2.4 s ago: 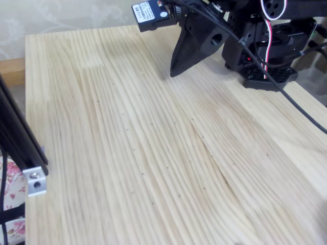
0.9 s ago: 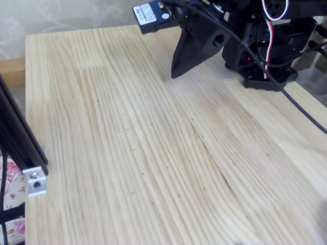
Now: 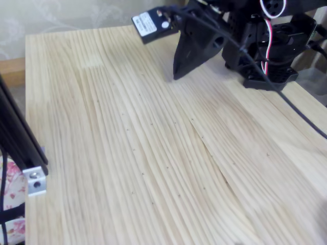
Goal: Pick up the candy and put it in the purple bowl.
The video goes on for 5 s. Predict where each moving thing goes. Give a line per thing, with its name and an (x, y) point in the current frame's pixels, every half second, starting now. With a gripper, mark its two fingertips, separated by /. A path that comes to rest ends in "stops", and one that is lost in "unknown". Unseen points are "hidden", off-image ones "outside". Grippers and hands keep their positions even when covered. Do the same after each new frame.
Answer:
black robot gripper: (174, 76)/(175, 79) (169, 63)/(170, 67) (171, 69)/(173, 74) (174, 80)/(177, 85) (194, 98)/(197, 103) (237, 127)/(241, 132) outside outside outside outside outside

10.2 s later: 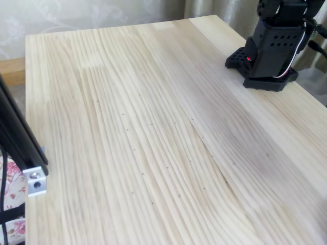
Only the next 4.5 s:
black robot gripper: outside outside outside (180, 58)/(182, 63) (175, 61)/(177, 67) (171, 67)/(172, 72) (168, 71)/(168, 75) (166, 69)/(167, 73) (166, 68)/(166, 72) (165, 66)/(165, 70)

